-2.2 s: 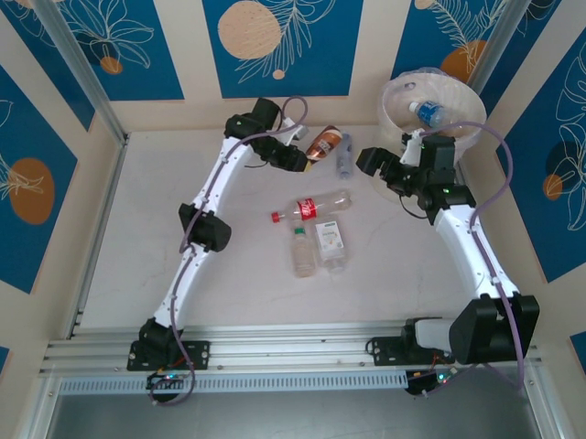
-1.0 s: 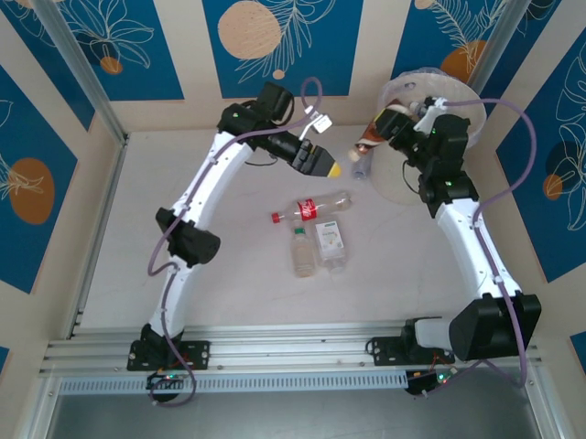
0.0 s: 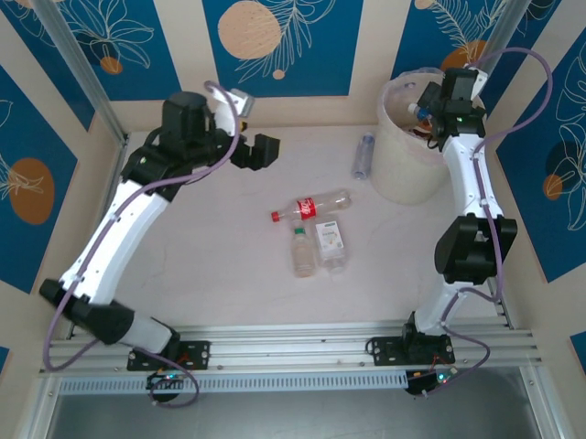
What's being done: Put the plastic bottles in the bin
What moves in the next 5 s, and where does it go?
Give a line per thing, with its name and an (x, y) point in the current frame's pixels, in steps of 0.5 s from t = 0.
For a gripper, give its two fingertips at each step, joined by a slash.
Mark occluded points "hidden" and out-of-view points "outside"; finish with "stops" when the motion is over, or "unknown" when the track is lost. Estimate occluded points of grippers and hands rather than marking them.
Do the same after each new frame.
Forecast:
bluish clear bottle with white cap: (363, 156) (363, 156) (363, 156) (363, 156) hidden hidden hidden hidden hidden hidden (316, 105)
robot's left gripper: (248, 127)/(278, 142) (224, 167)/(257, 169) (197, 181)/(228, 173) (197, 183)/(226, 173) (198, 186)/(226, 175) (199, 189)/(227, 177) (216, 190)/(241, 181) (220, 191)/(244, 182) (222, 195)/(246, 186) (224, 197)/(248, 187) (227, 191)/(249, 180)
robot's right gripper: (435, 94)/(468, 110) (396, 82)/(430, 93) (325, 136)/(357, 137) (338, 155)/(367, 154) (332, 166)/(360, 168) (333, 156)/(361, 163) (336, 137)/(359, 154) (334, 131)/(344, 151) (338, 137)/(344, 155) (336, 138)/(341, 150) (304, 145)/(313, 153)

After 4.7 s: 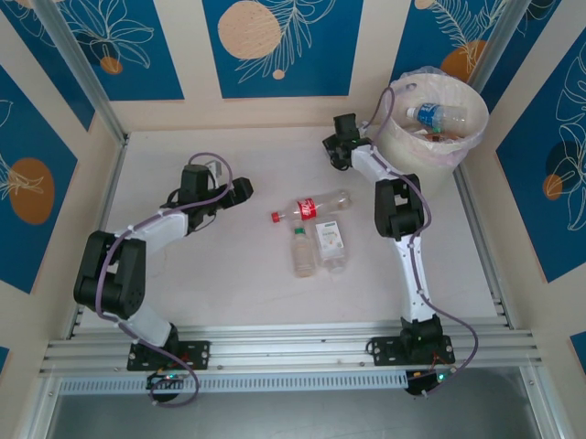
bluish clear bottle with white cap: hidden (316, 105) (438, 77) (418, 103) (413, 106) (412, 107) (411, 107) (411, 107) (411, 107) hidden hidden
square clear bottle with white label: (331, 243) (331, 243) (331, 243) (331, 243) (331, 243) (331, 243) (331, 243) (334, 243) (348, 198) (405, 117) (419, 98)
clear bottle with green neck band: (302, 251) (302, 251) (302, 251) (302, 251) (302, 251) (302, 251) (302, 251) (290, 251) stops
robot's left gripper: (225, 196)/(249, 187) (228, 190)/(250, 179) (234, 191)/(254, 179) (234, 192)/(255, 180) (252, 197)/(277, 193) (261, 210)/(287, 217) (247, 218)/(276, 218) (247, 218)/(276, 217) (253, 219)/(281, 216) (254, 222)/(281, 219) (249, 224)/(277, 220)
robot's right gripper: (328, 144)/(334, 155) (302, 132)/(312, 138) (413, 110)/(428, 117) (422, 110)/(453, 128) (415, 119)/(441, 135) (358, 155)/(383, 163) (318, 238)/(349, 240) (321, 247)/(349, 245) (331, 206)/(356, 207) (392, 109)/(416, 120) (429, 85)/(447, 104)

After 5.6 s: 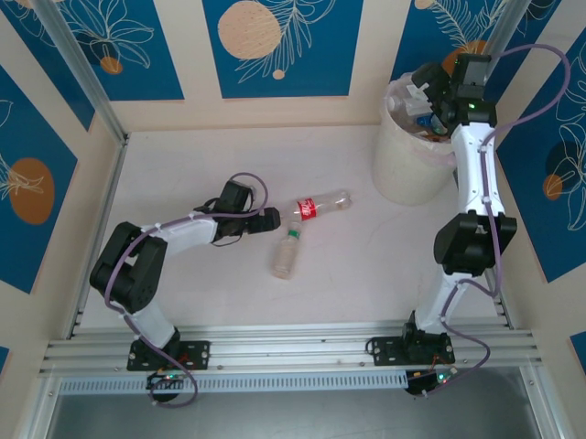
cola bottle with red label: (314, 207) (314, 207) (314, 207) (315, 208) (317, 210) (320, 203) (338, 161) (377, 105) (415, 100) (453, 95) (444, 116)
robot's left gripper: (248, 225)/(275, 220) (250, 225)/(277, 220) (266, 207)/(290, 212) (276, 210)/(297, 216) (283, 212)/(302, 218) (284, 214)/(302, 220) (265, 198)/(289, 204) (255, 201)/(281, 204) (254, 203)/(281, 204) (255, 204)/(281, 205) (255, 208)/(281, 208)
robot's right gripper: (423, 77)/(443, 104) (405, 77)/(430, 99) (356, 143)/(379, 161) (334, 184)/(349, 208) (328, 195)/(339, 219) (329, 197)/(335, 211) (330, 149)/(338, 158) (428, 68)/(444, 73) (469, 79)/(483, 87) (479, 69)/(493, 77) (444, 106)/(456, 113)

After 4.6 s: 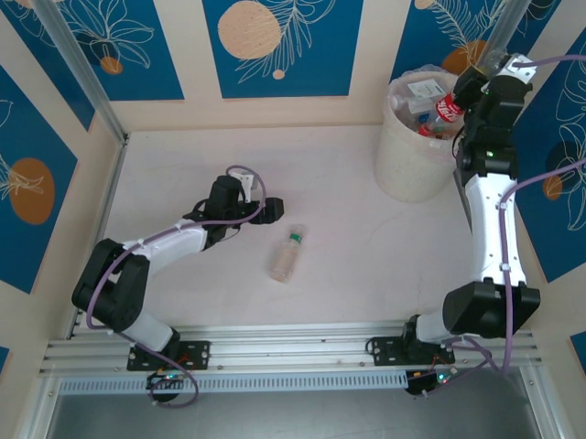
cola bottle with red label: (461, 94) (444, 116) stops
clear bottle with green neck band: (287, 255) (287, 255) (287, 255) (287, 255) (287, 255) (287, 255) (287, 255) (291, 250) (303, 234) (318, 227) (333, 220)
robot's left gripper: (255, 204)/(281, 205) (255, 209)/(281, 208) (255, 211)/(281, 210) (256, 212)/(282, 211) (256, 232)/(283, 234) (260, 262)/(289, 273) (260, 265)/(287, 279) (272, 266)/(288, 275) (288, 247)/(303, 257) (320, 223)/(333, 236) (322, 226)/(335, 239)
robot's right gripper: (475, 71)/(489, 79) (444, 105)/(456, 112) (436, 99)/(462, 115) (449, 93)/(460, 101) (428, 103)/(440, 111) (442, 114)/(470, 135) (430, 143)/(452, 163) (404, 159)/(422, 176) (362, 172)/(381, 188) (331, 193)/(346, 204) (336, 196)/(343, 200)

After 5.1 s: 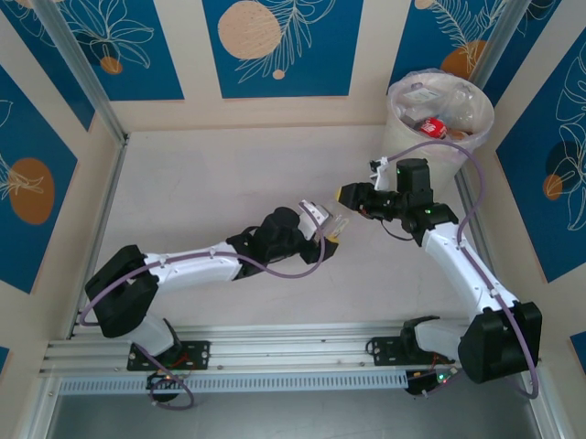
clear bottle with green neck band: (336, 219) (343, 213) (360, 201) (403, 168) (461, 123) (464, 115) hidden hidden hidden hidden hidden
robot's left gripper: (322, 225)/(336, 240) (301, 214)/(328, 232) (246, 215)/(279, 216) (226, 223)/(258, 216) (223, 226)/(253, 217) (221, 227)/(251, 218) (221, 230)/(250, 220) (222, 232)/(251, 222) (223, 236)/(252, 226) stops
robot's right gripper: (337, 195)/(344, 199) (344, 191)/(352, 196) (358, 188)/(367, 193) (412, 143)/(426, 147) (483, 86)/(499, 93) (479, 81)/(496, 85) (460, 94)/(477, 95) (484, 103)/(500, 108) (474, 105)/(493, 108) (438, 106)/(472, 111) (418, 118)/(444, 130)

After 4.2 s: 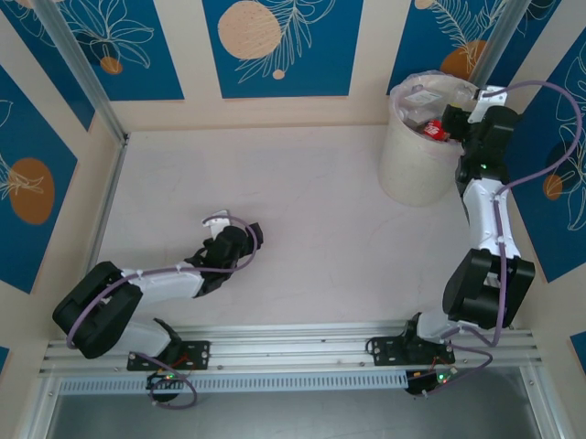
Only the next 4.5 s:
robot's left gripper: (223, 236)/(252, 226) (223, 236)/(252, 227) (224, 236)/(253, 227) (223, 236)/(251, 226) (177, 217)/(208, 204) (137, 225)/(170, 210) (163, 217)/(196, 215) (169, 214)/(201, 213) stops
robot's right gripper: (455, 106)/(483, 110) (435, 107)/(467, 115) (418, 119)/(443, 133) (419, 114)/(444, 128) (364, 161)/(389, 155) (347, 204)/(375, 199) (364, 208)/(393, 206) (369, 210)/(398, 208) (365, 212)/(394, 209) (369, 202)/(397, 201)

